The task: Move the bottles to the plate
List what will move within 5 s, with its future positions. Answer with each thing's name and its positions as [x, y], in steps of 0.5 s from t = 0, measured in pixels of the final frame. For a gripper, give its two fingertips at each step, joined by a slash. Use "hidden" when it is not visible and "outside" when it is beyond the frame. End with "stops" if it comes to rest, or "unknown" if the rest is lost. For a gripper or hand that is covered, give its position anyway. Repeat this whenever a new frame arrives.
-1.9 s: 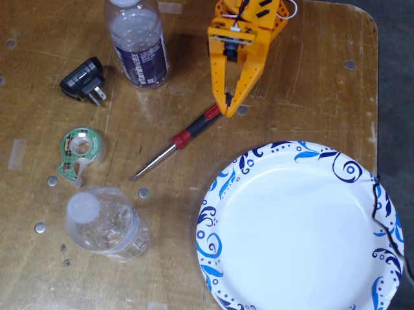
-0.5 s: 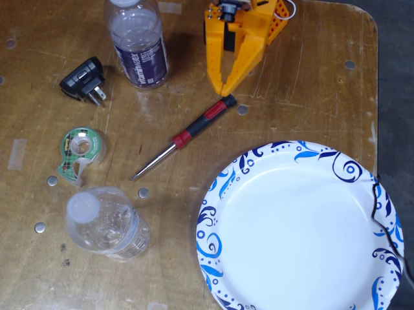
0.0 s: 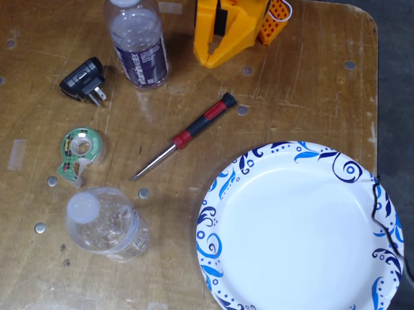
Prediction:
purple-label vitaminwater bottle: [136, 40] [136, 40] [136, 40] [136, 40] [136, 40] [136, 40] [135, 43] [135, 43] [140, 44] [166, 67] [210, 106]
gripper: [206, 63]/[206, 63] [219, 42]/[192, 41] outside outside [113, 1]/outside [111, 12]/outside outside outside outside outside [221, 77]/[188, 79]

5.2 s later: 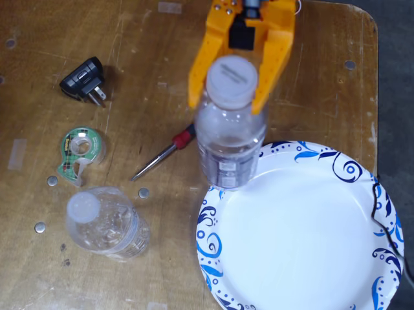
purple-label vitaminwater bottle: [231, 125] [289, 172] [306, 170] [309, 170] stops
gripper: [250, 115]/[217, 117] [327, 177]/[293, 184] [349, 177]/[318, 185] [349, 177]/[319, 185] [358, 173]/[304, 190] [379, 156]/[323, 179] [293, 88]/[227, 105] [178, 96]/[124, 90] [138, 165]/[88, 152] [107, 221]/[63, 201] [99, 239]/[56, 219]

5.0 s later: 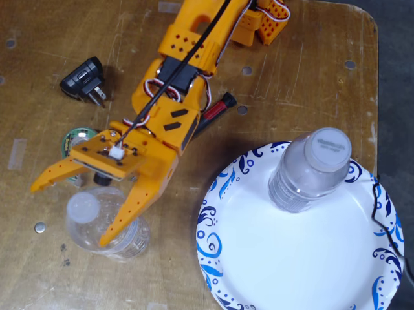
clear plastic water bottle: [108, 224] [107, 224] [100, 222] [111, 225] [180, 222] [256, 213] [252, 218] [260, 218] [268, 218] [271, 218] [272, 218]
gripper: [99, 239]/[56, 219] [87, 245]/[58, 230] [59, 229]/[49, 222] [60, 228]/[51, 223] [182, 207]/[166, 206] [262, 233]/[247, 232] [263, 230]/[249, 230] [276, 230]/[259, 231] [299, 230]/[251, 236] [294, 222]/[241, 230] [241, 170]/[197, 174]

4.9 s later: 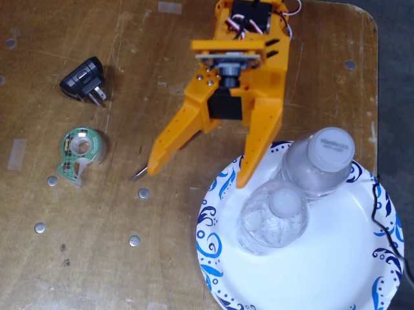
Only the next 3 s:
gripper: [236, 184]/[184, 189] [247, 112]/[247, 112] [233, 81]/[232, 81] [230, 110]/[230, 110] [237, 119]/[237, 119] stops

